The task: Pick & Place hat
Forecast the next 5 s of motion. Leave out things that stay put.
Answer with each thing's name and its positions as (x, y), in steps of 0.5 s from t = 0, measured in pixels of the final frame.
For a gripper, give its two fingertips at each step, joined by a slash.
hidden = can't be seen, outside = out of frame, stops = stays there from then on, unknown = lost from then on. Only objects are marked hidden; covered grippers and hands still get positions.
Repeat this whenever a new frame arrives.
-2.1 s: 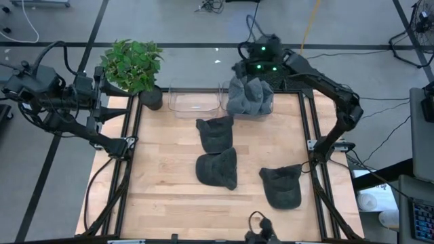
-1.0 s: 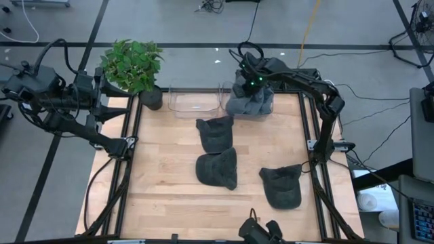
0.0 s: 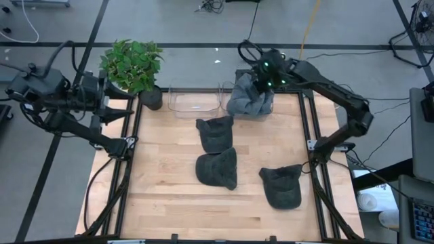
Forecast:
robot's right gripper: (249, 90)/(249, 90) (265, 119)/(265, 119) (273, 157)/(273, 157) (295, 197)/(295, 197) (293, 217)/(293, 217) (299, 217)/(299, 217) (295, 212)/(295, 212) (295, 217)/(296, 209) (289, 210)/(290, 201) (293, 224)/(294, 216) (299, 243)/(300, 232)

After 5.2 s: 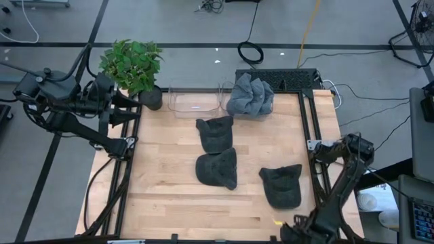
black baseball cap: (281, 186) (281, 186) (281, 183) (277, 176) (272, 173) (267, 186) (261, 186) (263, 158) (264, 106) (245, 86) (226, 90)
robot's left gripper: (143, 105)/(142, 115) (143, 106)/(143, 115) (143, 107)/(143, 115) (144, 112)/(143, 121) (147, 118)/(146, 128) (147, 120)/(145, 129) (147, 120)/(145, 129) (147, 118)/(146, 125) (149, 112)/(149, 118) (156, 108)/(157, 111) (166, 102)/(169, 101)
robot's right gripper: outside (298, 229)/(298, 219) (289, 213)/(289, 204) (286, 196)/(286, 190) (281, 189)/(281, 189) (278, 194)/(278, 194) (281, 185)/(281, 185) (286, 152)/(286, 152) (284, 105)/(284, 105) (266, 90)/(266, 90) (255, 99)/(255, 99)

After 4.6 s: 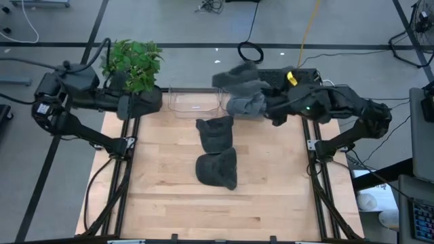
black baseball cap: (241, 82) (222, 91) (218, 107) (214, 118) (217, 117) (218, 115) (219, 112) (223, 106) (236, 87) (238, 79) (233, 79)
robot's left gripper: (159, 106)/(160, 109) (168, 100)/(171, 99) (174, 96)/(171, 91) (188, 111)/(186, 105) (201, 116)/(201, 111) (202, 112)/(201, 111) (200, 101)/(200, 101) (199, 96)/(199, 95) (197, 82)/(195, 80) (198, 75)/(190, 67) (196, 77)/(187, 67)
robot's right gripper: (262, 89)/(262, 89) (255, 103)/(255, 103) (250, 132)/(250, 132) (249, 131)/(249, 131) (250, 128)/(250, 128) (249, 126)/(249, 126) (248, 123)/(248, 122) (249, 118)/(249, 118) (272, 105)/(272, 105) (289, 97)/(289, 97) (283, 93)/(283, 93)

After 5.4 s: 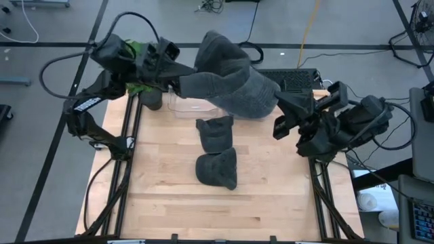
black baseball cap: (229, 79) (225, 89) (217, 97) (204, 92) (196, 81) (194, 81) (190, 85) (183, 89) stops
robot's left gripper: (203, 81)/(192, 72) (200, 94)/(195, 90) (202, 94)/(201, 94) (193, 67)/(192, 67) (192, 62)/(192, 61) (200, 71)/(201, 71) (198, 75)/(199, 75) (187, 81)/(188, 82) (183, 88)/(183, 88) (180, 87)/(183, 89) (181, 91)/(189, 93)
robot's right gripper: (274, 95)/(274, 95) (261, 99)/(261, 99) (267, 113)/(269, 112) (281, 118)/(283, 114) (280, 95)/(282, 93) (271, 86)/(274, 84) (252, 109)/(254, 107) (249, 112)/(251, 110) stops

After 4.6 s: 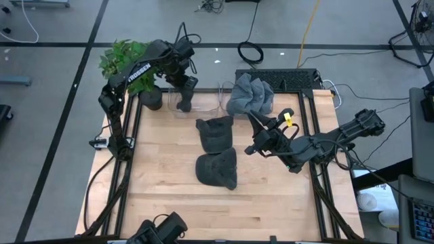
robot's left gripper: (179, 87)/(184, 89) (181, 90)/(189, 92) (186, 83)/(192, 87) (186, 100)/(187, 107) (186, 131)/(185, 139) (178, 154)/(176, 162) (176, 155)/(179, 160) (183, 145)/(190, 149) (187, 158)/(197, 162) (190, 167)/(199, 170) (193, 171)/(202, 174)

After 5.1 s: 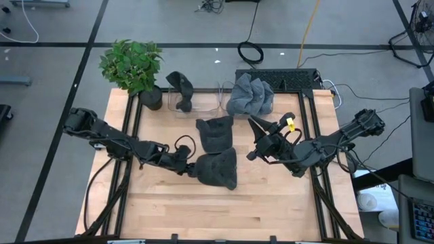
black baseball cap: (218, 169) (218, 169) (218, 169) (219, 168) (219, 160) (214, 144) (210, 128) (203, 117) (190, 104) (175, 85) (180, 84)
robot's left gripper: (194, 171)/(203, 174) (193, 171)/(201, 173) (200, 174)/(207, 174) (204, 175)/(206, 176) (209, 177)/(209, 177) (206, 169)/(206, 169) (196, 149)/(196, 150) (189, 139)/(189, 140) (180, 129)/(180, 130) (172, 117)/(172, 118) (178, 120)/(178, 120)
robot's right gripper: (249, 117)/(251, 115) (250, 117)/(252, 115) (250, 117)/(252, 115) (250, 117)/(252, 115) (254, 113)/(256, 111) (265, 114)/(269, 111) (262, 119)/(266, 114) (247, 118)/(249, 111) (249, 106)/(250, 94) (224, 107)/(229, 92) (211, 107)/(213, 93)

